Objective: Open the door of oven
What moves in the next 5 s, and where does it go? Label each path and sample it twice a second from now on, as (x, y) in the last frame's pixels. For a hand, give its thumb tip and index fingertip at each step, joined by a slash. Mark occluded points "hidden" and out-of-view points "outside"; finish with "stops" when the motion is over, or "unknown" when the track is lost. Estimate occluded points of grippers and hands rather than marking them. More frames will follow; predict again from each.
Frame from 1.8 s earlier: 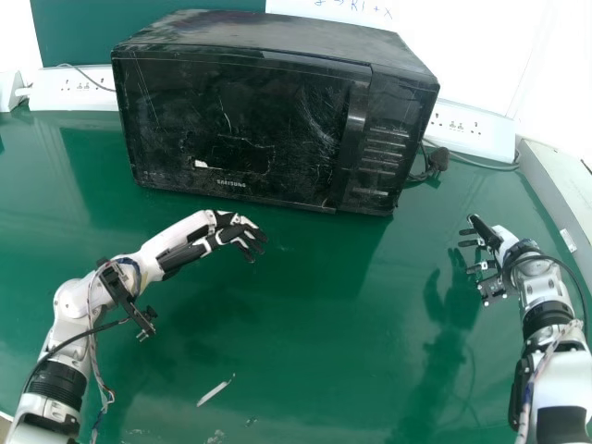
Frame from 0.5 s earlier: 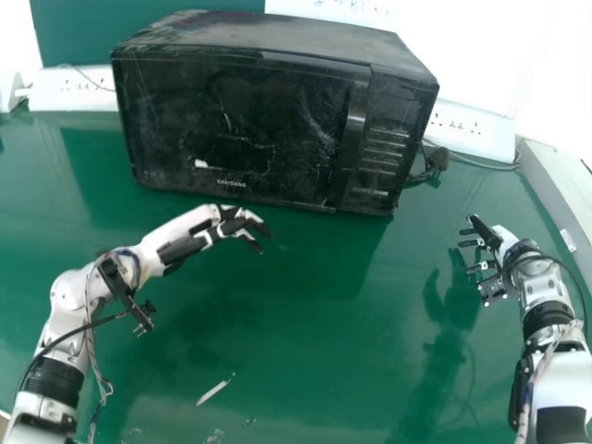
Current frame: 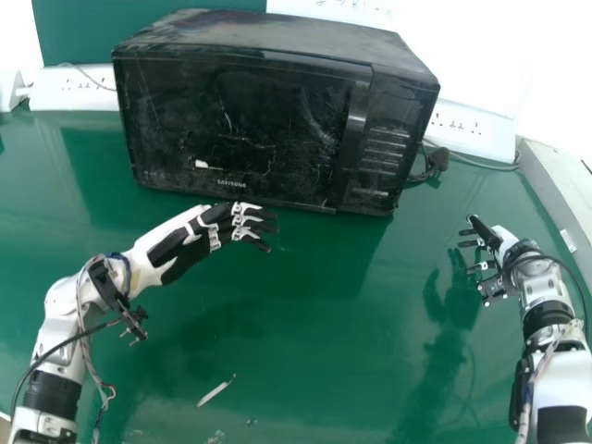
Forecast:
left robot hand: (228, 206)/(278, 216) (218, 187)/(278, 206) (207, 168)/(278, 191) (203, 151)/(277, 174) (214, 135)/(276, 154) (228, 125)/(279, 142) (238, 122)/(286, 142) (252, 122)/(297, 147) (263, 122)/(300, 149) (266, 122)/(299, 149) (274, 122)/(306, 147)

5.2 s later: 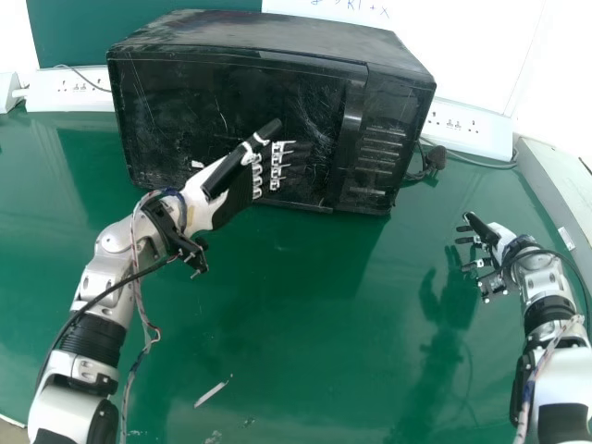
black microwave oven door: (239, 129) (239, 129) (239, 129) (239, 129) (239, 129) (239, 129) (239, 129) (239, 129) (240, 129) (246, 128) (250, 128)
left robot hand: (279, 121)/(312, 145) (287, 117)/(317, 142) (290, 125)/(314, 150) (299, 129)/(320, 151) (306, 133)/(324, 154) (311, 133)/(328, 155) (318, 131)/(332, 154) (327, 130)/(335, 153) (335, 128)/(340, 152) (344, 125)/(346, 152) (351, 123)/(351, 151)

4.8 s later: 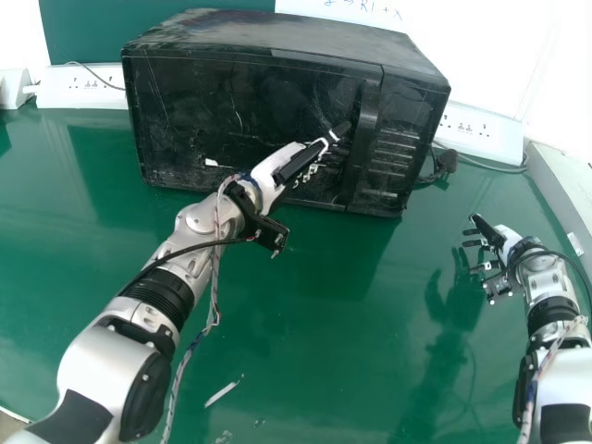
left robot hand: (350, 124)/(350, 152) (353, 120)/(352, 151) (353, 117)/(353, 150) (350, 114)/(351, 149) (349, 111)/(350, 148) (348, 110)/(348, 148) (346, 109)/(345, 147) (343, 108)/(340, 145) (355, 115)/(352, 152) (368, 115)/(356, 155) (376, 112)/(363, 154)

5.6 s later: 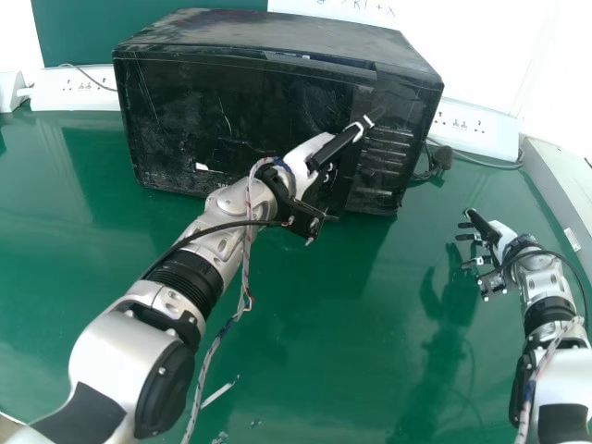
black microwave oven door: (240, 132) (246, 134) (249, 136) (250, 137) (251, 138) (251, 139) (252, 140) (250, 141) (249, 142) (247, 143) (241, 147)
left robot hand: (384, 108)/(371, 153) (388, 111)/(378, 153) (388, 112)/(382, 155) (389, 112)/(384, 156) (392, 114)/(388, 161) (397, 119)/(393, 169) (402, 123)/(398, 177) (398, 128)/(386, 186) (394, 133)/(373, 195) (388, 139)/(361, 204) (375, 152)/(347, 217)

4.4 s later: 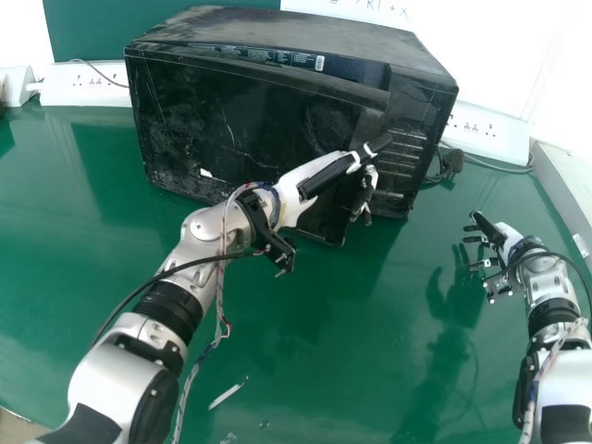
black microwave oven door: (248, 142) (242, 147) (236, 151) (228, 156) (221, 162) (215, 166) (209, 170) (201, 173) (195, 177) (189, 180) (179, 183)
left robot hand: (390, 137)/(364, 202) (378, 149)/(350, 215) (365, 161)/(337, 228) (338, 169)/(312, 240) (308, 175)/(286, 251) (288, 184)/(267, 260) (265, 190)/(253, 268) (241, 184)/(233, 268) (206, 197)/(231, 276) (172, 210)/(227, 284) (146, 222)/(194, 295)
right robot hand: (475, 213)/(463, 228) (473, 212)/(463, 227) (472, 211)/(462, 226) (471, 211)/(460, 226) (470, 211)/(459, 225) (469, 211)/(459, 225) (467, 210)/(458, 225) stops

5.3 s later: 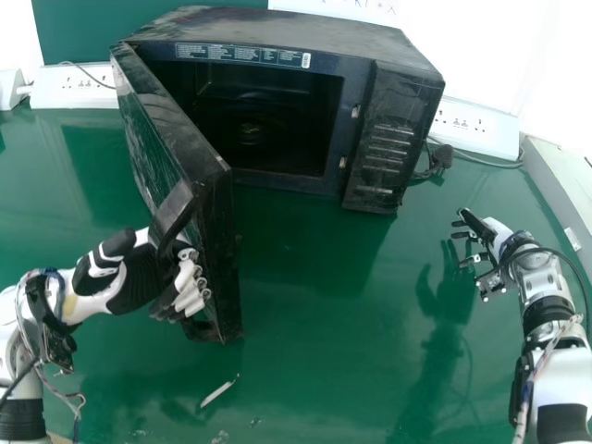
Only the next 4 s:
black microwave oven door: (170, 185) (158, 189) (144, 190) (129, 193) (113, 195) (90, 196) (60, 193) (47, 189) (35, 186)
left robot hand: (132, 235)/(159, 306) (102, 243)/(143, 314) (68, 249)/(125, 316) (34, 255)/(102, 319) (7, 258)/(73, 321) (0, 256)/(57, 322) outside outside outside

